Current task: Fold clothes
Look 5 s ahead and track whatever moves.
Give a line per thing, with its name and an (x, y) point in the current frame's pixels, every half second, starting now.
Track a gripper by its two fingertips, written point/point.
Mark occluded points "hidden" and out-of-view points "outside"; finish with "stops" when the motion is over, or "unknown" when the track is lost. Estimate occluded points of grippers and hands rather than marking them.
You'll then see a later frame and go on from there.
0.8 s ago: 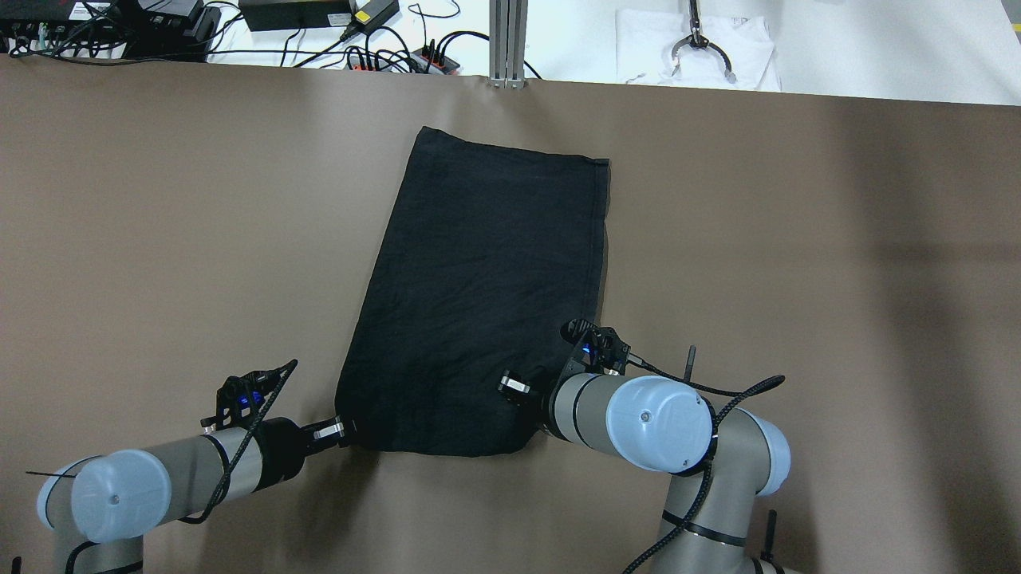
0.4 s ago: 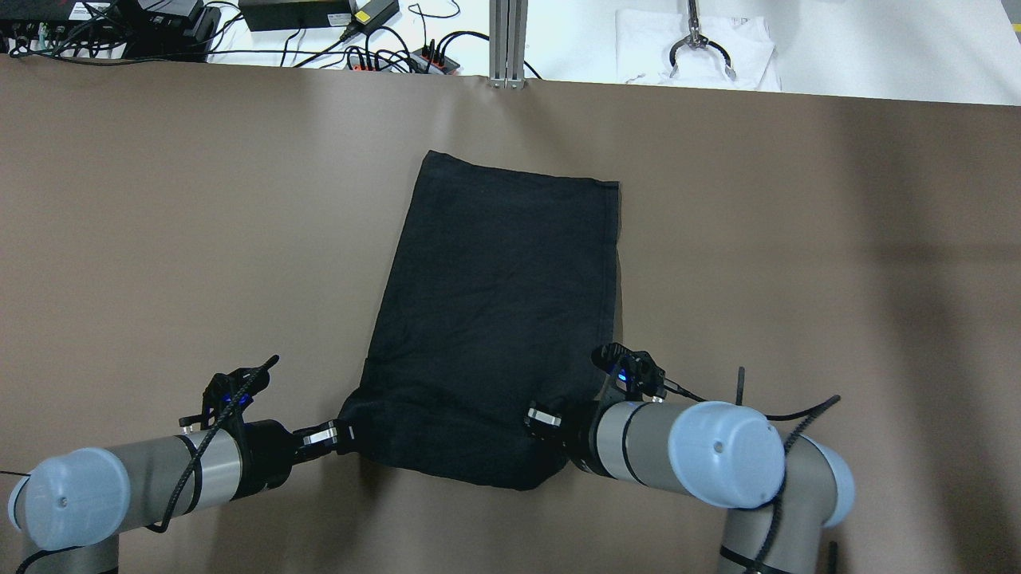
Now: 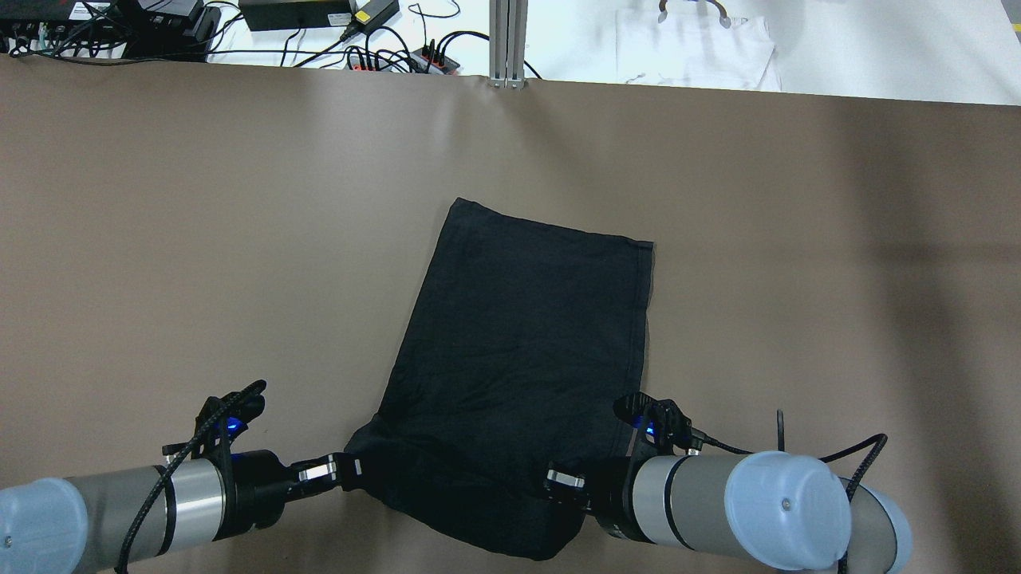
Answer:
black shorts with white logo: (520, 383) (525, 365) (534, 329) (529, 313) (523, 307) (522, 302) (523, 296) (526, 294) stops
robot's left gripper: (373, 464)/(375, 464) (409, 449)/(411, 448) (442, 325)/(444, 324) (455, 241)/(457, 240) (457, 219)/(459, 218) (460, 207)/(462, 206) (440, 193)/(466, 172) (378, 153)/(422, 114) (315, 149)/(360, 113) (307, 151)/(353, 117) (315, 155)/(360, 120)
robot's right gripper: (543, 490)/(546, 491) (567, 440)/(570, 442) (595, 394)/(598, 396) (585, 337)/(588, 340) (585, 304)/(588, 305) (586, 301)/(590, 304) (579, 269)/(616, 297) (518, 294)/(570, 325) (485, 302)/(537, 326) (526, 275)/(574, 291) (606, 207)/(656, 215)

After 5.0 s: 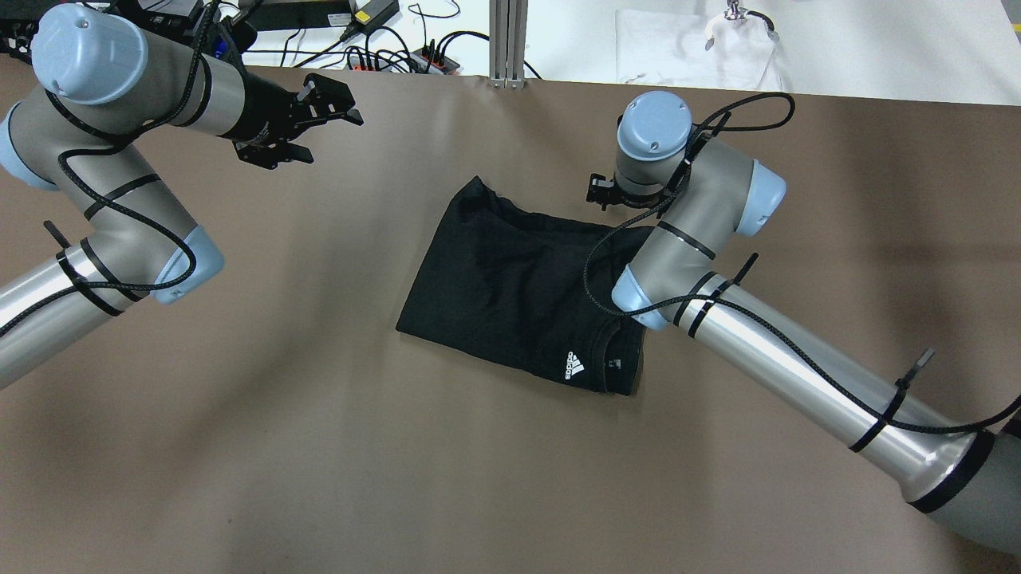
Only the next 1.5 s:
robot's left gripper: (315, 155)/(360, 120) (305, 142)/(352, 108) (181, 90)/(238, 78) (11, 61)/(81, 73)
robot's right gripper: (606, 206)/(656, 214) (634, 176)/(685, 181) (728, 148)/(784, 139) (919, 164)/(980, 143)

